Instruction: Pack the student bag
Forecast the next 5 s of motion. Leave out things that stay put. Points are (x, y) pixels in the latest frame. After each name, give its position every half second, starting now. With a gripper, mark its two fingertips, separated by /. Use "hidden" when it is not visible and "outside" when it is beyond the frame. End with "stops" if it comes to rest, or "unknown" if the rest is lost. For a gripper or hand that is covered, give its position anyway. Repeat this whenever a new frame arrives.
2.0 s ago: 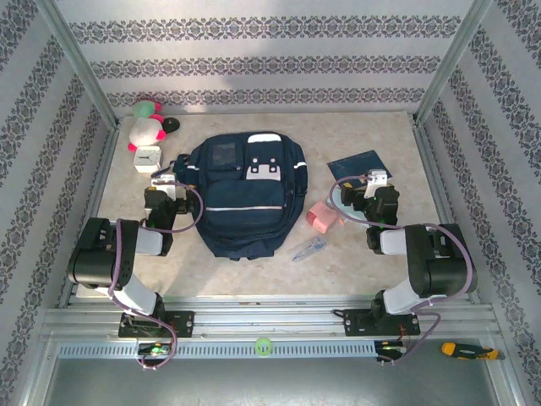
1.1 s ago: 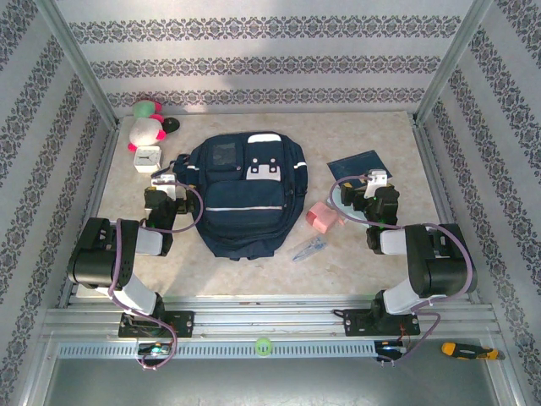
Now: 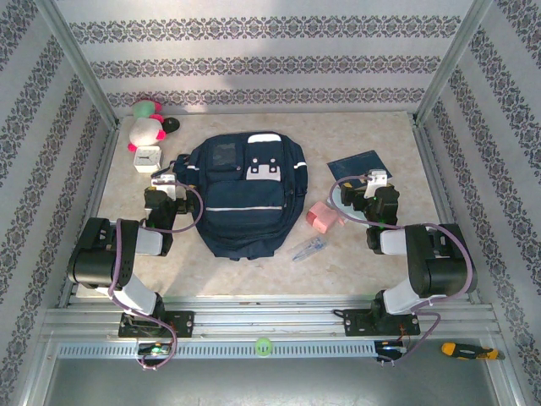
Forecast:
navy blue backpack: (246, 193) (246, 193) (246, 193) (242, 194) (232, 201) (232, 201) (232, 201) (233, 201) (234, 200) (235, 197) (236, 196)
robot's left gripper: (160, 187)/(188, 187) (152, 156)/(178, 155) (178, 195)/(196, 185) (199, 214)/(200, 214) (175, 231)/(192, 221) (216, 194)/(229, 210) (239, 209)/(243, 231) (242, 209)/(245, 234) (236, 216)/(239, 239) (237, 207)/(237, 208) (237, 204)/(237, 205)
robot's right gripper: (349, 184)/(377, 184) (359, 135)/(391, 137) (289, 171)/(316, 177) (279, 203)/(290, 206) (270, 205)/(284, 209) (285, 200)/(299, 202) (285, 201)/(299, 201) (284, 201)/(298, 202) (282, 202)/(296, 203) (281, 199)/(293, 208) (274, 201)/(285, 214)

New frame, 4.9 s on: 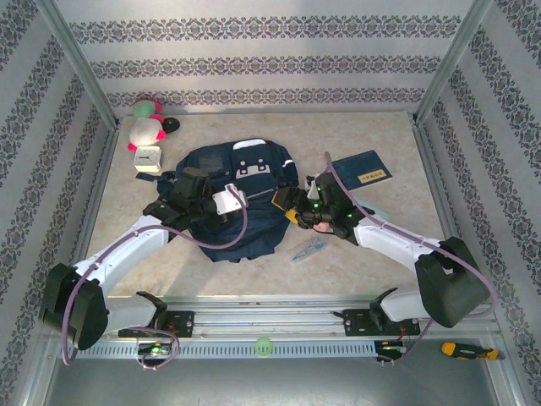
navy blue backpack: (236, 197) (235, 193) (235, 194) (236, 194) (235, 195) (233, 196) (230, 195) (224, 189) stops
robot's left gripper: (236, 206)/(237, 206) (236, 194)/(236, 195) (239, 186)/(239, 186) (230, 183)/(230, 183) (231, 189)/(231, 190) (229, 164)/(240, 193) (247, 187)/(249, 193) (223, 174)/(224, 176) (224, 174)/(225, 177) (220, 170)/(221, 173) (217, 167)/(218, 170)
robot's right gripper: (273, 201)/(284, 213) (272, 192)/(283, 202) (259, 214)/(270, 222) (276, 195)/(292, 194) (264, 206)/(270, 189) (263, 195)/(263, 195) (260, 194)/(260, 193) (285, 193)/(293, 180) (280, 187)/(287, 176) (280, 186)/(281, 182) (279, 186)/(281, 183)

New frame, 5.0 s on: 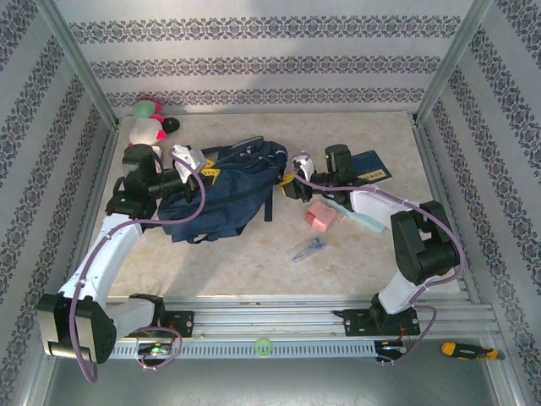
robot's left gripper: (217, 167)/(218, 170) (215, 169)/(216, 172) (217, 169)/(218, 171) (216, 167)/(217, 169) (217, 167)/(219, 169) (215, 166)/(216, 168) (219, 171)/(220, 173) (218, 173)/(220, 175) (229, 169)/(230, 171) (244, 178)/(246, 179) (252, 193)/(253, 194)
robot's right gripper: (279, 186)/(281, 183) (275, 190)/(278, 184) (271, 189)/(277, 181) (273, 183)/(273, 183) (270, 186)/(270, 186) (259, 197)/(259, 197) (254, 203)/(255, 199) (254, 197)/(254, 197) (256, 197)/(256, 197) (265, 207)/(265, 207) (277, 212)/(277, 212)

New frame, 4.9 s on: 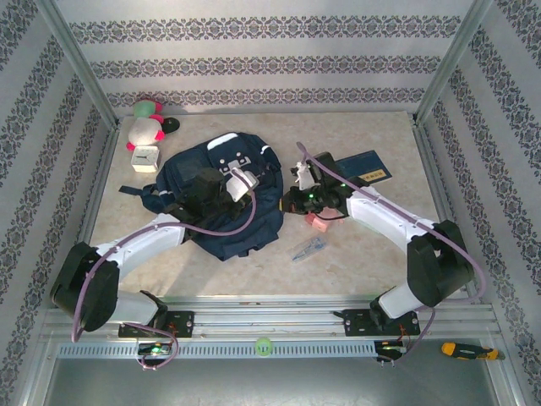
navy blue backpack: (221, 194) (225, 195) (229, 195) (232, 196) (230, 192) (227, 188) (225, 187) (225, 188) (228, 189) (231, 189) (234, 189)
robot's left gripper: (251, 191)/(252, 193) (257, 190)/(259, 192) (261, 188)/(262, 190) (260, 193)/(261, 195) (243, 178)/(252, 185) (227, 214)/(238, 216) (220, 220)/(230, 219) (228, 222)/(228, 222) (226, 232)/(226, 232) (220, 234)/(220, 234) (209, 225)/(209, 225)
robot's right gripper: (281, 208)/(281, 208) (257, 224)/(257, 224) (257, 220)/(267, 225) (263, 193)/(270, 203) (266, 191)/(266, 191) (252, 176)/(252, 176) (247, 181)/(247, 181) (243, 186)/(243, 186) (251, 205)/(251, 205) (258, 196)/(258, 196) (266, 193)/(266, 193)

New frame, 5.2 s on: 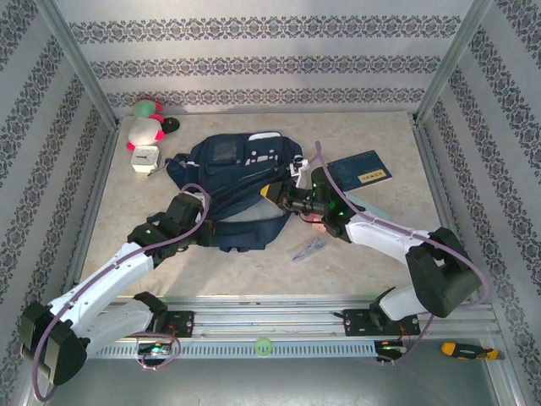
navy blue backpack: (236, 189) (242, 193) (243, 194) (244, 194) (244, 194) (249, 192) (252, 191) (253, 191) (255, 192) (257, 195) (259, 198)
pink pencil sharpener: (323, 217) (323, 217) (323, 217) (323, 217) (323, 217) (325, 217) (325, 218) (327, 218) (328, 218) (332, 219) (335, 220)
robot's left gripper: (210, 227)/(210, 227) (228, 239)/(228, 239) (238, 242)/(238, 243) (239, 242)/(239, 242) (235, 240)/(235, 240) (235, 236)/(236, 236) (241, 234)/(241, 234) (242, 236)/(242, 236) (231, 226)/(232, 226) (214, 213)/(214, 213) (201, 184)/(202, 185)
robot's right gripper: (263, 192)/(263, 192) (275, 208)/(286, 208) (270, 224)/(279, 211) (246, 243)/(248, 227) (249, 237)/(249, 237) (257, 228)/(257, 228) (258, 228)/(258, 228) (263, 231)/(263, 231) (264, 222)/(264, 222) (262, 210)/(262, 210) (260, 184)/(260, 184)

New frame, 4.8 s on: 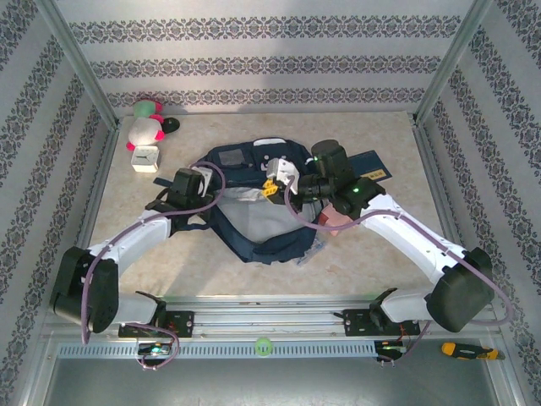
navy blue backpack: (260, 198) (258, 197) (261, 202) (260, 203) (241, 199) (231, 196) (230, 195) (230, 195) (223, 196) stops
robot's left gripper: (205, 197)/(205, 197) (191, 178)/(206, 179) (192, 195)/(214, 198) (191, 200)/(213, 199) (180, 191)/(201, 187) (145, 200)/(170, 191) (151, 194)/(176, 188) (177, 221)/(186, 215) (172, 233)/(178, 227) (176, 189)/(193, 182) (232, 154)/(250, 155)
robot's right gripper: (262, 193)/(262, 193) (256, 176)/(256, 176) (253, 170)/(253, 170) (258, 148)/(258, 148) (250, 132)/(250, 132) (213, 173)/(213, 173) (219, 192)/(226, 179) (267, 192)/(279, 194) (257, 198)/(269, 201) (327, 167)/(345, 174) (372, 177)/(379, 191)

